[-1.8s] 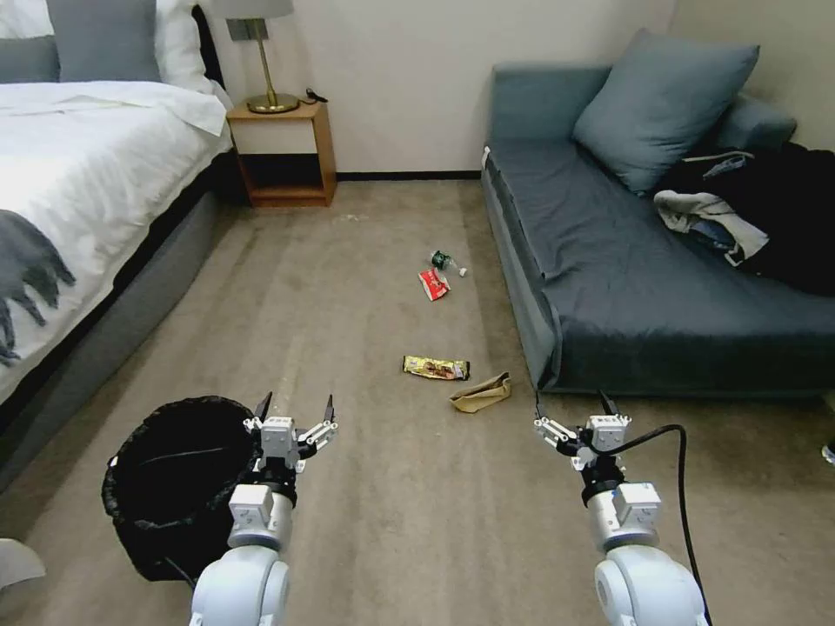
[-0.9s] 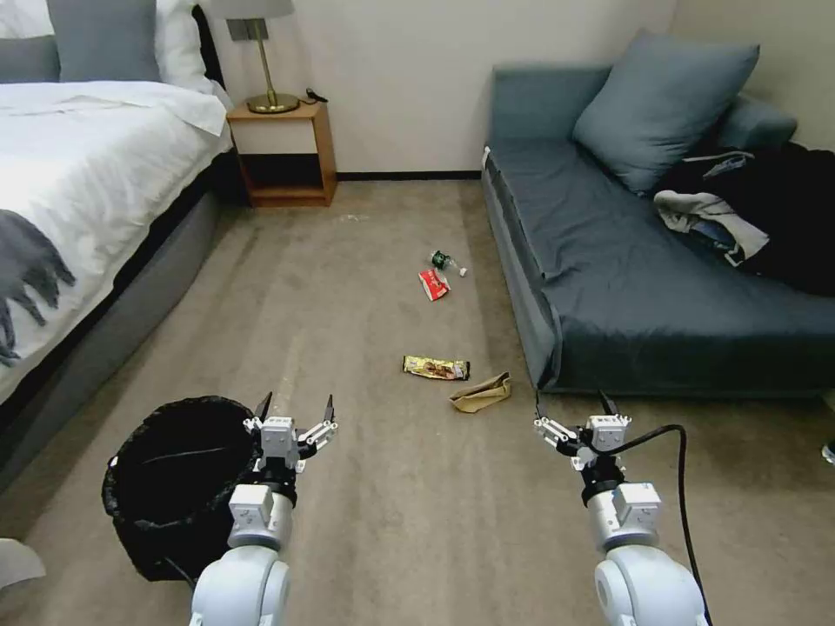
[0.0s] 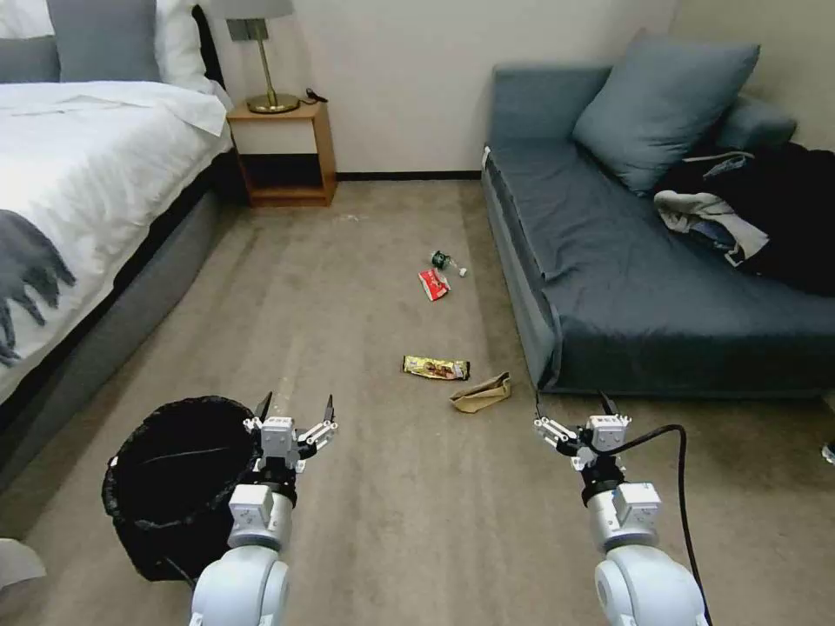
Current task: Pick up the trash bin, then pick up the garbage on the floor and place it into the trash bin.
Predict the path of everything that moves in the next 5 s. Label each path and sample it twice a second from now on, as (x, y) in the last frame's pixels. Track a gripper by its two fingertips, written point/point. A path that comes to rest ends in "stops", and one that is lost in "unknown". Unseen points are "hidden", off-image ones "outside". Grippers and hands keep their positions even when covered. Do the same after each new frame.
trash bin with black liner: (189, 488) (189, 488) (189, 488) (189, 488) (189, 488) (189, 488) (191, 484) (206, 458) (219, 445) (225, 449) (231, 453)
brown paper bag: (481, 394) (481, 394) (481, 394) (481, 394) (481, 394) (481, 394) (481, 394) (481, 394) (484, 414) (488, 448) (492, 482)
yellow snack wrapper: (436, 368) (436, 368) (436, 368) (436, 368) (436, 368) (436, 368) (436, 368) (436, 368) (436, 385) (437, 414) (437, 443)
red and white wrapper: (434, 284) (434, 284) (434, 284) (434, 284) (434, 284) (434, 284) (434, 284) (434, 284) (434, 295) (434, 312) (434, 329)
plastic bottle with green label: (447, 263) (447, 263) (447, 263) (447, 263) (447, 263) (447, 263) (447, 263) (447, 263) (448, 272) (448, 287) (449, 302)
robot's left gripper: (273, 396)/(331, 398) (188, 400)/(251, 388) (149, 385)/(216, 369) (85, 502)/(134, 439) (116, 555)/(161, 492) (129, 538)/(157, 501) (136, 519)/(140, 514) (116, 452)/(121, 449) (164, 423)/(169, 422) (164, 434)/(169, 434) (165, 433)/(169, 432)
robot's right gripper: (599, 392)/(538, 394) (591, 401)/(530, 400) (585, 378)/(519, 385) (558, 391)/(502, 415) (549, 398)/(494, 423) (549, 400)/(494, 425) (551, 392)/(494, 413) (577, 386)/(515, 396) (577, 392)/(515, 400) (571, 394)/(509, 403) (569, 394)/(508, 404)

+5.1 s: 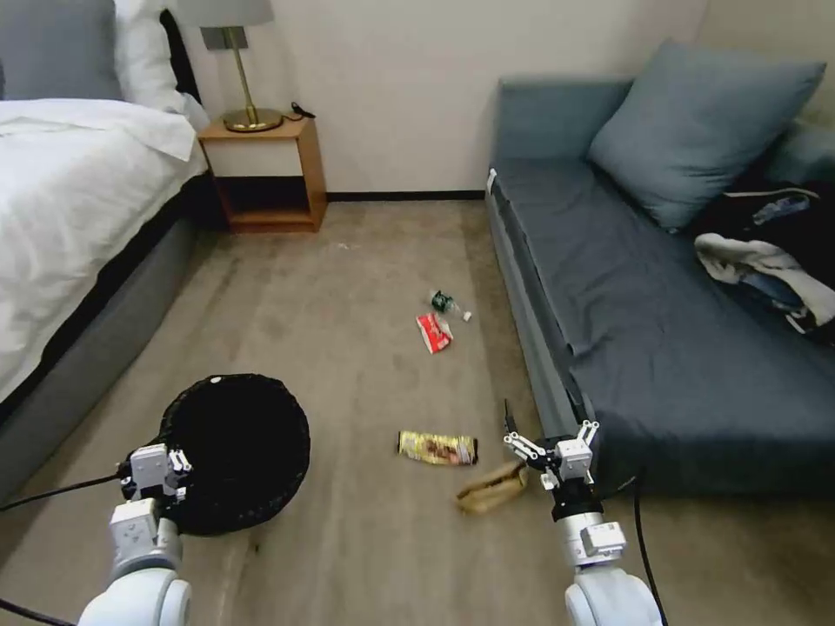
brown paper bag: (493, 489) (498, 524) (501, 552) (501, 552) (501, 552) (487, 523) (473, 494) (411, 448) (305, 411) (261, 423) (254, 446)
yellow snack wrapper: (437, 449) (439, 478) (440, 502) stops
red and white wrapper: (434, 333) (434, 350) (434, 364) stops
plastic bottle with green label: (449, 305) (450, 320) (450, 333) stops
robot's right gripper: (568, 393)/(507, 403) (564, 393)/(504, 403) (548, 417)/(492, 433) (547, 466)/(513, 506) (526, 514)/(517, 570) (508, 525)/(503, 559) (503, 538)/(502, 542) (422, 428)/(422, 428) (312, 414)/(312, 414) (263, 425)/(263, 425) (274, 420)/(262, 436)

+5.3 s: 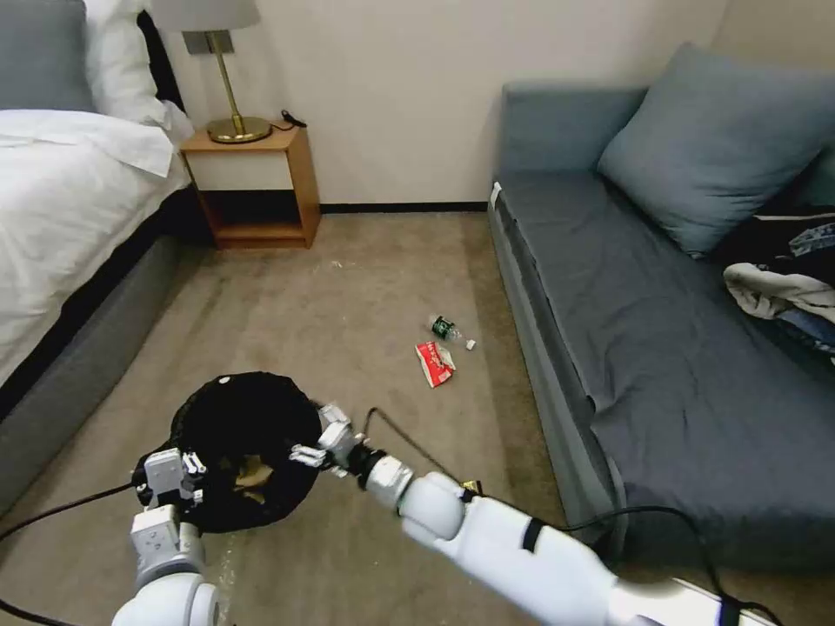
trash bin with black liner: (244, 451) (237, 437) (234, 439) stops
yellow snack wrapper: (440, 501) (440, 501) (440, 501) (440, 501) (440, 501) (440, 501) (440, 501) (440, 500) (440, 500) (437, 494) (421, 466)
robot's left gripper: (177, 435)/(181, 434) (169, 424)/(173, 423) (162, 422)/(166, 421) (163, 424)/(167, 423) stops
robot's right gripper: (304, 398)/(279, 429) (451, 363)/(403, 393) (454, 422)/(412, 452) (459, 481)/(441, 526) (446, 484)/(436, 519) (447, 500)/(445, 509) (444, 506)/(444, 507) (437, 500)/(437, 500) (427, 513)/(423, 536) (436, 501)/(431, 524) (438, 509)/(438, 510)

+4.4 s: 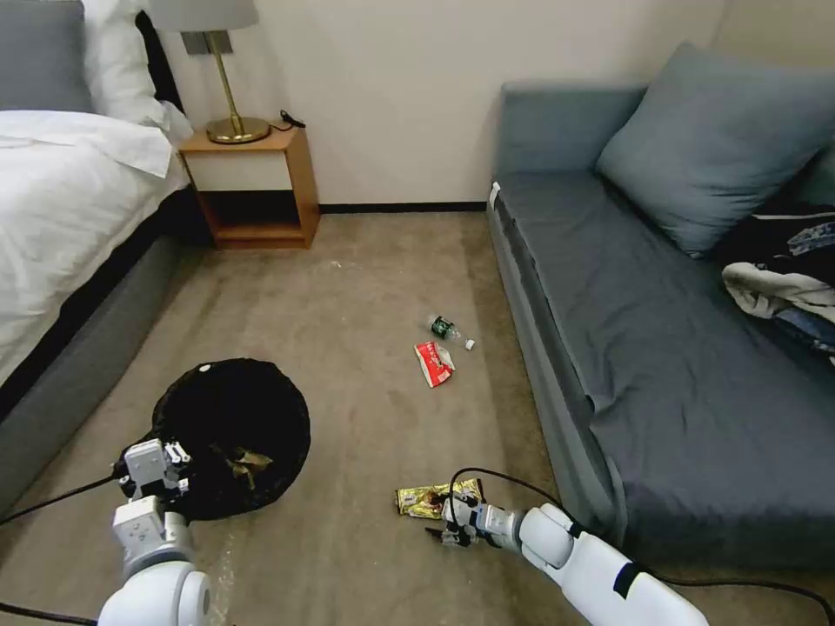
trash bin with black liner: (230, 438) (230, 439) (230, 440) (235, 440) (241, 440) (247, 439) (247, 437) (239, 432) (232, 432) (226, 441) (223, 440)
brown paper bag: (245, 466) (245, 467) (244, 468) (252, 467) (259, 467) (266, 468) (267, 467) (263, 460) (256, 460) (249, 469) (246, 468)
yellow snack wrapper: (440, 499) (424, 472) (408, 444) (340, 409) (264, 396) (235, 417) (230, 437) (226, 435) (219, 434) (211, 443) (208, 442)
red and white wrapper: (434, 364) (434, 364) (434, 364) (434, 364) (434, 364) (434, 364) (434, 364) (434, 364) (434, 364) (434, 372) (437, 410)
plastic bottle with green label: (450, 333) (450, 333) (450, 333) (450, 333) (450, 333) (450, 333) (450, 333) (450, 333) (450, 333) (450, 339) (452, 371)
robot's left gripper: (160, 426)/(164, 425) (160, 428)/(164, 427) (159, 428)/(163, 427) (166, 425)/(170, 424) (174, 425)/(178, 423) (182, 426)/(186, 424) (178, 426)/(182, 424) (169, 419)/(174, 418) (158, 421)/(162, 419) (153, 426)/(158, 425) (150, 428)/(154, 426)
robot's right gripper: (436, 499)/(429, 528) (438, 508)/(437, 511) (428, 488)/(428, 488) (335, 409)/(335, 409) (251, 415)/(250, 415) (247, 411)/(242, 418) (288, 380)/(260, 412) (467, 311)/(413, 338) (592, 380)/(528, 400) (603, 400)/(537, 416) (585, 396)/(521, 415)

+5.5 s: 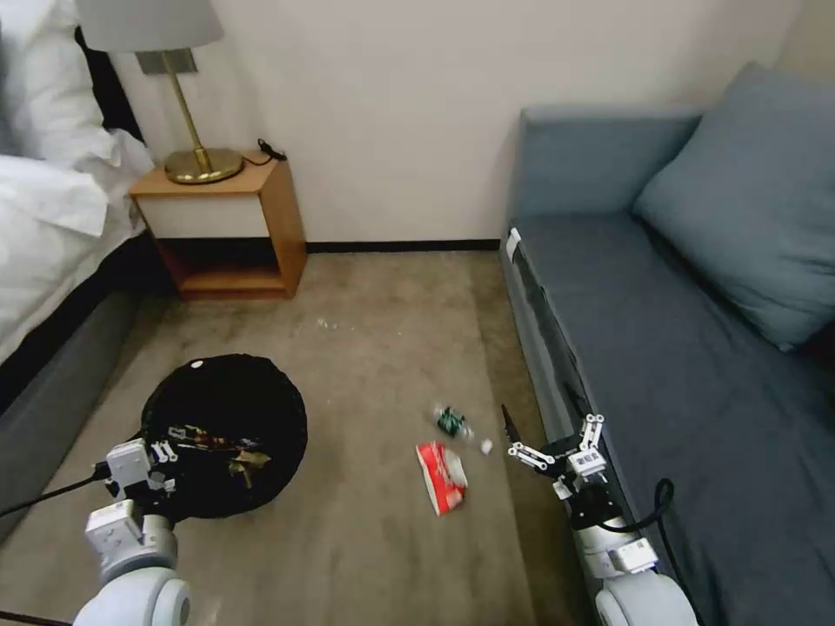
red and white wrapper: (442, 476) (445, 514) (445, 514) (445, 514) (445, 514) (430, 495) (329, 421) (269, 402) (257, 416) (248, 431) (249, 433)
plastic bottle with green label: (459, 426) (462, 458) (462, 458) (462, 458) (462, 458) (462, 458) (462, 458) (462, 458) hidden hidden (462, 458)
robot's left gripper: (151, 423)/(155, 422) (149, 423)/(153, 421) (151, 426)/(155, 424) (144, 428)/(149, 426) (146, 431)/(151, 430) (148, 428)/(153, 427) (160, 426)/(164, 424) (165, 424)/(169, 423) (168, 423)/(172, 422) (160, 424)/(165, 422) (157, 425)/(161, 423)
robot's right gripper: (565, 387)/(504, 409) (494, 397)/(447, 426) (472, 481)/(431, 508) (466, 494)/(434, 515) (459, 500)/(449, 507) (448, 491)/(448, 491) (338, 398)/(338, 398) (290, 410)/(290, 411) (294, 409)/(285, 419) (354, 372)/(321, 398) (489, 325)/(437, 352)

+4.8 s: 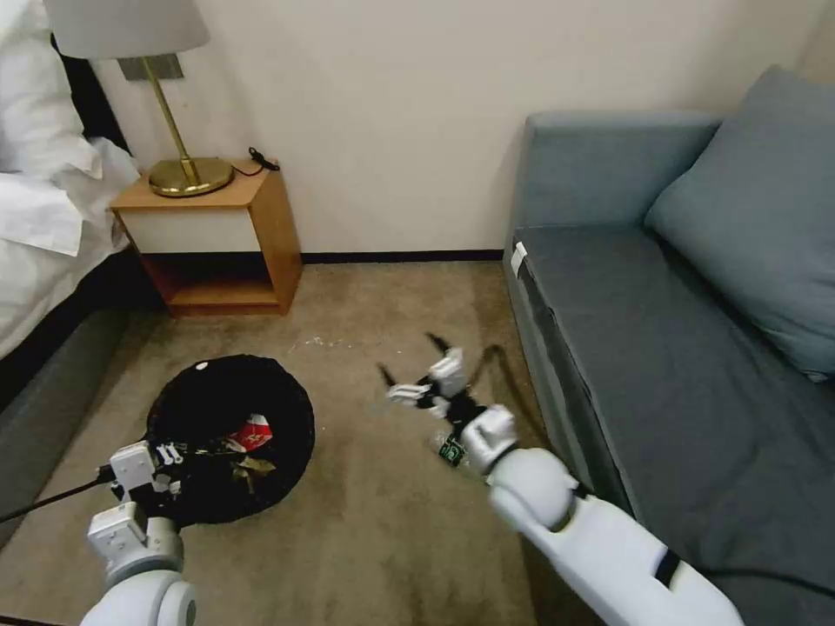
brown paper bag: (252, 471) (253, 468) (252, 468) (250, 468) (248, 467) (249, 468) (250, 469) (249, 473) (248, 471) (259, 470) (269, 467)
red and white wrapper: (249, 434) (249, 432) (249, 430) (248, 430) (247, 429) (247, 431) (247, 433) (247, 437) (245, 434) (257, 433) (266, 430)
plastic bottle with green label: (462, 458) (462, 458) (462, 458) (464, 478) (465, 498) (466, 502) (466, 502) (470, 498) (467, 489) (348, 417) (273, 379)
robot's left gripper: (157, 426)/(161, 425) (158, 424)/(163, 423) (157, 423)/(161, 422) (152, 426)/(157, 425) (152, 423)/(157, 421) (154, 423)/(158, 422) (153, 428)/(157, 426) (153, 431)/(157, 430) (153, 429)/(157, 428) (166, 430)/(170, 428) (176, 423)/(180, 422)
robot's right gripper: (427, 335)/(379, 364) (557, 369)/(497, 389) (572, 388)/(510, 406) (562, 384)/(500, 404) (501, 390)/(454, 418) (474, 458)/(444, 494) (480, 477)/(455, 515) (481, 485)/(464, 510) (470, 484)/(463, 495) (329, 358)/(319, 369) (264, 390)/(252, 404)

